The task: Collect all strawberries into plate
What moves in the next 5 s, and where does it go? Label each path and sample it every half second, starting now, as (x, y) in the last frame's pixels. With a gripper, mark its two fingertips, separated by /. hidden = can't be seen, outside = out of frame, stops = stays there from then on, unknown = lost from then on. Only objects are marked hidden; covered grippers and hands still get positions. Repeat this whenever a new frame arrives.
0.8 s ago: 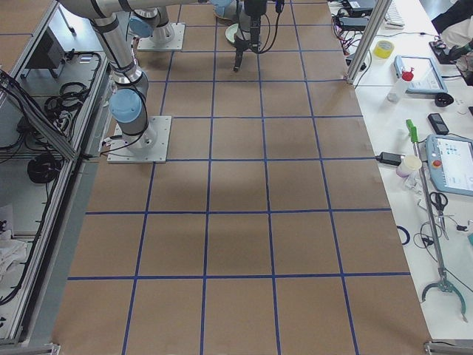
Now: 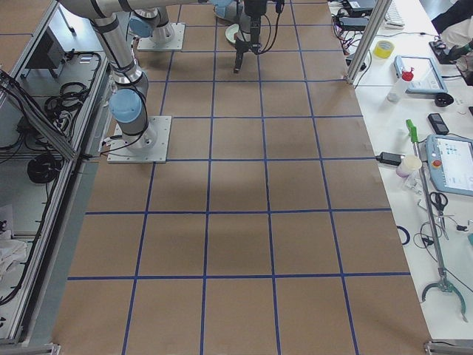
small red strawberry: (236, 72) (236, 70) (248, 55) (261, 38) (257, 35) (252, 34) (248, 33) stops
robot's left gripper: (234, 63)/(234, 72) (234, 66)/(233, 71) (241, 63)/(241, 66) (258, 38)/(259, 41) (255, 28)/(256, 31) (245, 28)/(246, 31) (243, 27)/(244, 32) (251, 5)/(252, 13) outside stops

